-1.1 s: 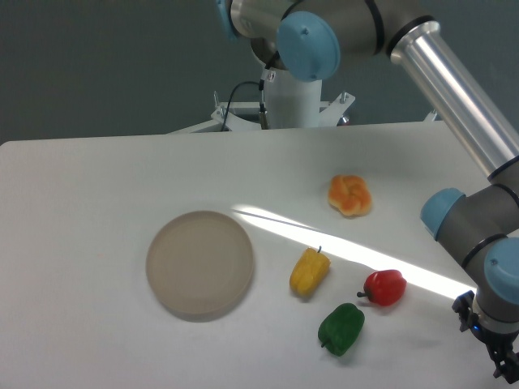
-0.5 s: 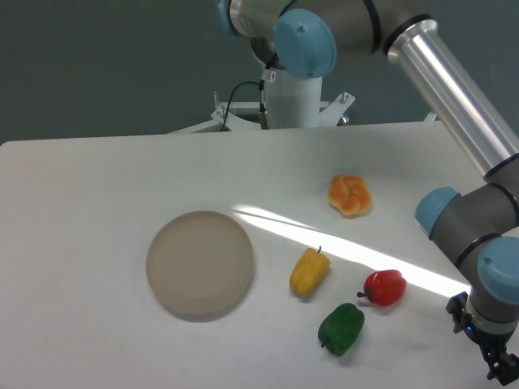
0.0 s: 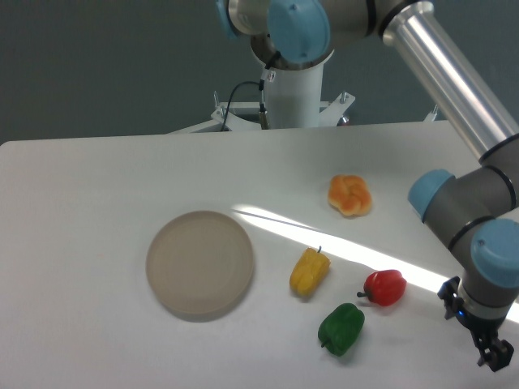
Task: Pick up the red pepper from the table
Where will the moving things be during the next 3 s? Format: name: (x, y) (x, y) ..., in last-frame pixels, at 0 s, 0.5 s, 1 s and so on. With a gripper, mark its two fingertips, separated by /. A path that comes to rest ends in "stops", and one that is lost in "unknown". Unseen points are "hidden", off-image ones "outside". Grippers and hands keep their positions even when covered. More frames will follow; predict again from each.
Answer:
gripper: (488, 363)/(454, 318) (443, 311)/(416, 269) (416, 301)/(390, 262) (405, 298)/(378, 260) (402, 303)/(374, 267) (394, 295)/(380, 277) (410, 292)/(395, 274)

